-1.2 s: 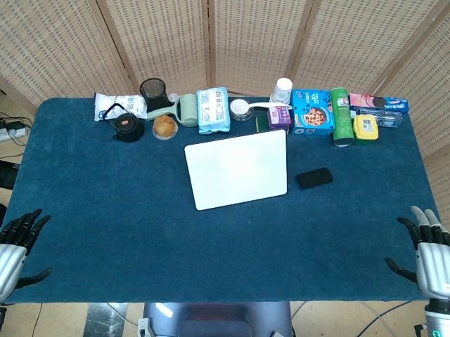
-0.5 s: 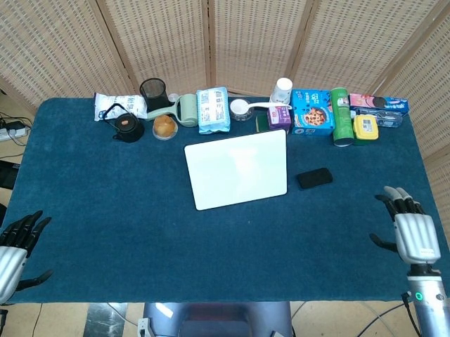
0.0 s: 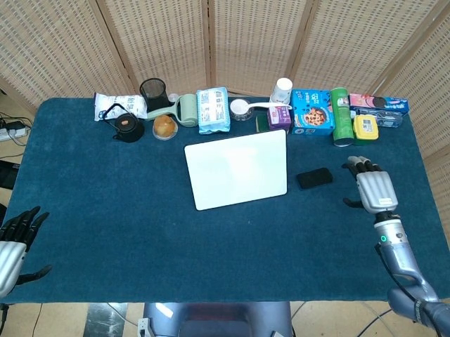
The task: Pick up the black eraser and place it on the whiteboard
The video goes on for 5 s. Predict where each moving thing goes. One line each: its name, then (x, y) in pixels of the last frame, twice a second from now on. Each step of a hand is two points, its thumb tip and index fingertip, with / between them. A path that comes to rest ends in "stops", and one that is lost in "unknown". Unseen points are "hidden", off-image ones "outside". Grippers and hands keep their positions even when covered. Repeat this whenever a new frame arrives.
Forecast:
black eraser: (314, 178) (314, 178) (314, 179) (315, 180) (327, 180) (327, 178) (295, 171) (262, 165) (251, 164) (245, 167) (243, 175)
right robot hand: (343, 199)/(342, 166) (329, 193)/(326, 161) (324, 190)/(321, 160) (323, 188)/(320, 164) (334, 189)/(333, 165) (336, 188)/(334, 163) (304, 182)/(302, 156) (270, 175)/(270, 150) (261, 174)/(260, 149) (255, 176)/(253, 149) (254, 177)/(251, 143)

